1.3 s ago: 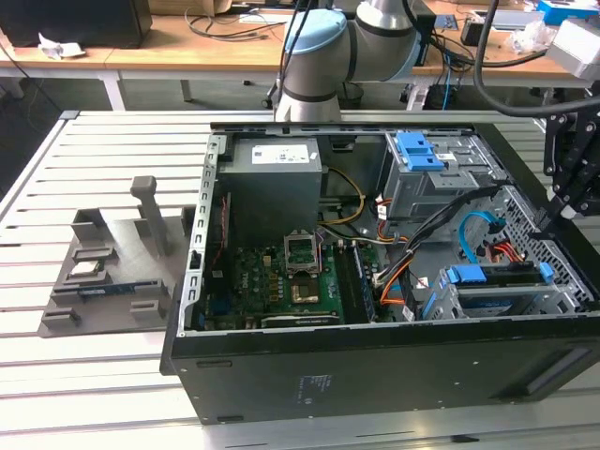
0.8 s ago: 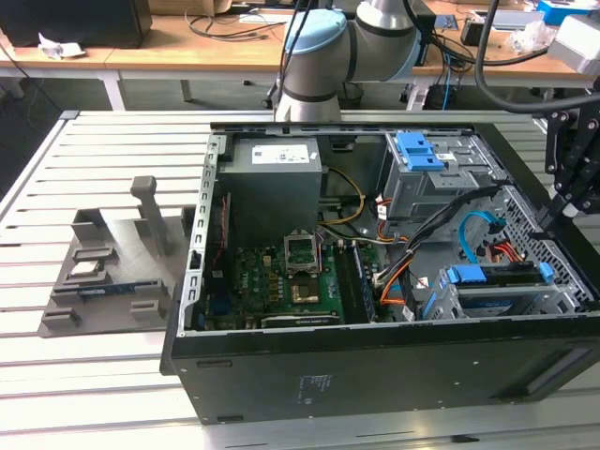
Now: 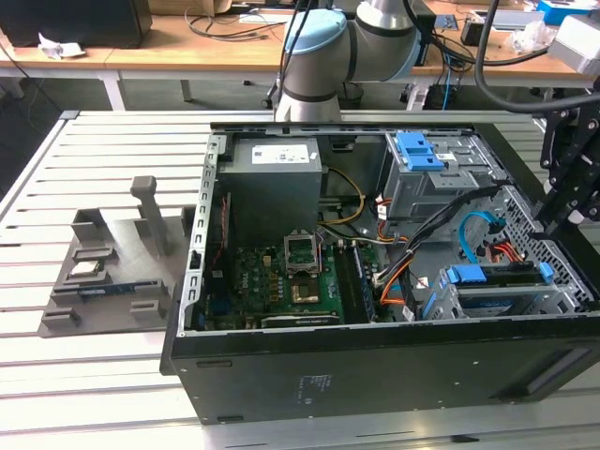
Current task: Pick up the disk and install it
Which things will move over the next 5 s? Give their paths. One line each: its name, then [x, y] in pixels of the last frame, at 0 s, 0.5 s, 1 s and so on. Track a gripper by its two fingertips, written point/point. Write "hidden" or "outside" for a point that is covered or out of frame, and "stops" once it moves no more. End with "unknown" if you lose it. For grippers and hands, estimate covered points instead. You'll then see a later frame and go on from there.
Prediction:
gripper: [555, 223]/[568, 237] [547, 222]/[559, 237] [528, 222]/[539, 236] [513, 218]/[524, 232] [503, 220]/[513, 234] [501, 222]/[511, 236] [504, 226]/[508, 231] [504, 227]/[507, 231] [510, 237]/[513, 241] [523, 262]/[526, 267] [523, 272]/[526, 276]

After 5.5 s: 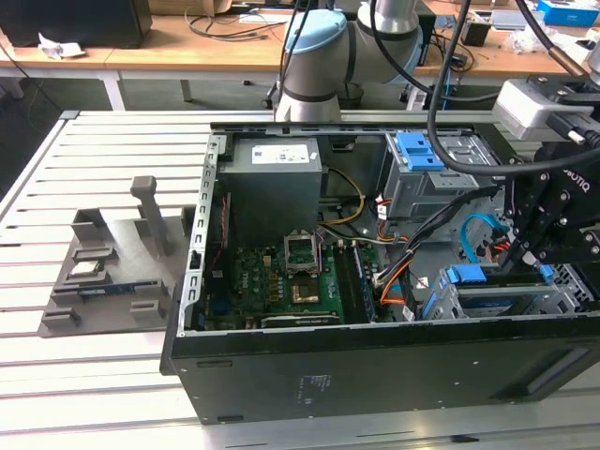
gripper: [523, 272]/[526, 276] [519, 266]/[530, 282] [519, 248]/[534, 268] [509, 231]/[523, 250] [503, 216]/[517, 234] [503, 213]/[517, 231] [502, 223]/[516, 240] [507, 226]/[520, 244] [507, 227]/[521, 245] [507, 228]/[520, 246] [513, 237]/[513, 237]

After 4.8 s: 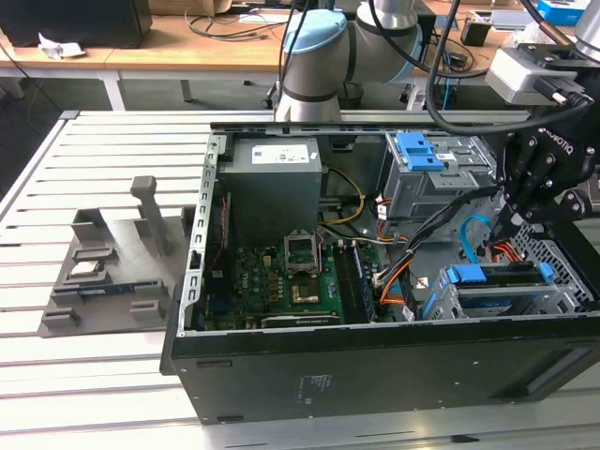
blue SATA cable: [479, 235] [481, 238] [483, 241] [485, 243] stops
gripper: [512, 235]/[515, 239] [513, 237]/[513, 237] [520, 248]/[520, 249] [526, 266]/[526, 267] [528, 272]/[528, 273] [531, 274]/[532, 274] [530, 276]/[530, 276] [529, 275]/[529, 275] [524, 268]/[525, 269] [521, 264]/[522, 264] [521, 264]/[521, 264]

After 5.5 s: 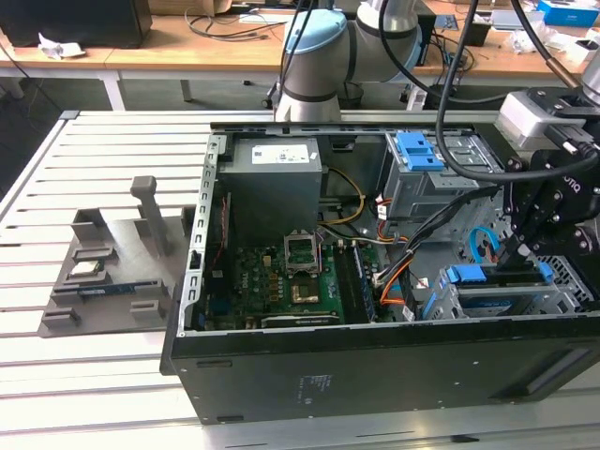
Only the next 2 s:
gripper: [520, 264]/[521, 264] [518, 262]/[522, 267] [526, 247]/[531, 252] [542, 224]/[542, 224] [548, 215]/[549, 215]

